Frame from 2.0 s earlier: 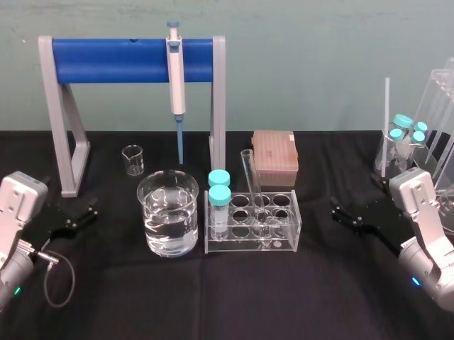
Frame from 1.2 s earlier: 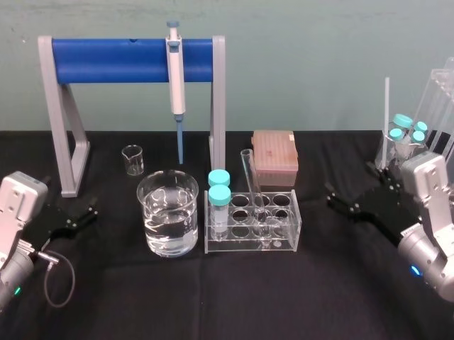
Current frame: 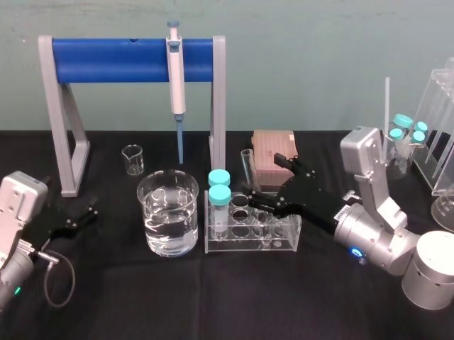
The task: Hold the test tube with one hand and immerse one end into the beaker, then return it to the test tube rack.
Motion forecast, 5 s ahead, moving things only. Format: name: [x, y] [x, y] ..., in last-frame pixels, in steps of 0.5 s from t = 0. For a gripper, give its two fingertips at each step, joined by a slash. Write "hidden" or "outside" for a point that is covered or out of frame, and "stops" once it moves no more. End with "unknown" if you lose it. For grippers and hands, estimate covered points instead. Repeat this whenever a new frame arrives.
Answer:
glass test tube: [256, 198] [256, 198] [256, 198] [256, 198] [256, 198] [258, 196] [258, 193] [260, 185] [262, 170] [271, 137] [281, 115]
robot's right gripper: [240, 183]/[271, 158] [232, 185]/[263, 161] [230, 186]/[260, 161] [231, 185]/[259, 162] [238, 178]/[252, 167] [243, 176]/[250, 170] [244, 170]/[252, 165] [250, 162]/[258, 157] [251, 148]/[259, 143] [263, 110]/[271, 104] [274, 90]/[283, 85]

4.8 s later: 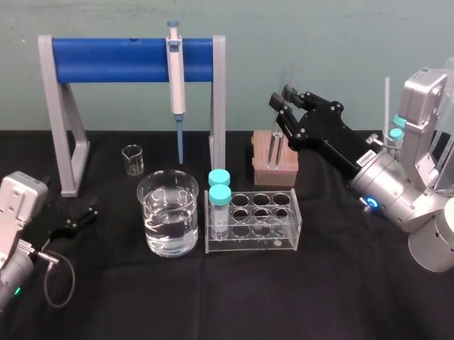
glass test tube: [280, 116] [283, 114] [280, 118] [250, 116] [221, 113] [188, 131] [161, 149] [161, 162] [163, 172] stops
robot's right gripper: [272, 94]/[281, 88] [275, 92]/[284, 87] [272, 96]/[280, 91] [266, 97]/[275, 91] [208, 90]/[216, 83] [160, 110]/[167, 103] [147, 129]/[153, 123] [146, 142]/[153, 135] [149, 151]/[156, 144] stops

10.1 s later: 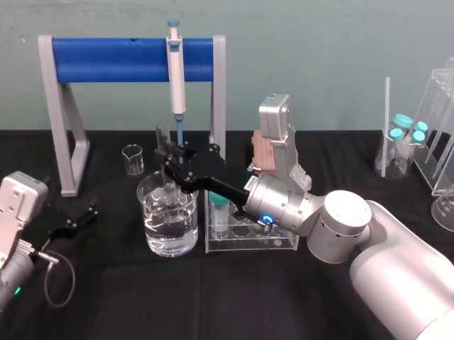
glass test tube: [167, 171] [167, 171] [198, 119] [239, 105] [275, 144] [276, 166] [271, 168] [267, 170] [263, 176] [261, 182] [262, 187]
robot's right gripper: [154, 151]/[160, 145] [154, 149]/[160, 143] [163, 94]/[170, 87] [241, 69]/[250, 62] [267, 124]/[276, 118] [266, 147]/[274, 142] [263, 146]/[271, 141] [258, 148]/[265, 143] [253, 154]/[261, 149] [251, 161]/[258, 156] [252, 166]/[260, 161]

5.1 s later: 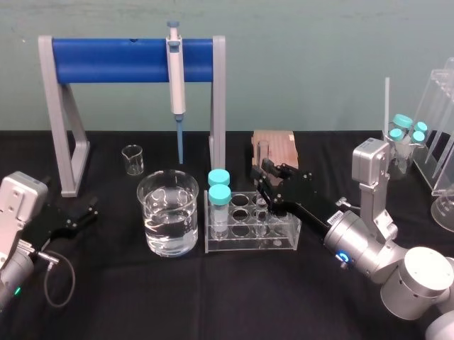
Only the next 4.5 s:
glass test tube: [262, 188] [260, 192] [259, 194] stops
robot's right gripper: [252, 166]/[260, 162] [249, 170]/[256, 166] [248, 173]/[255, 168] [245, 173]/[257, 165] [238, 177]/[264, 160] [237, 178]/[268, 158] [299, 130]/[336, 114] [322, 169]/[359, 161] [319, 174]/[356, 165] [319, 173]/[356, 164]

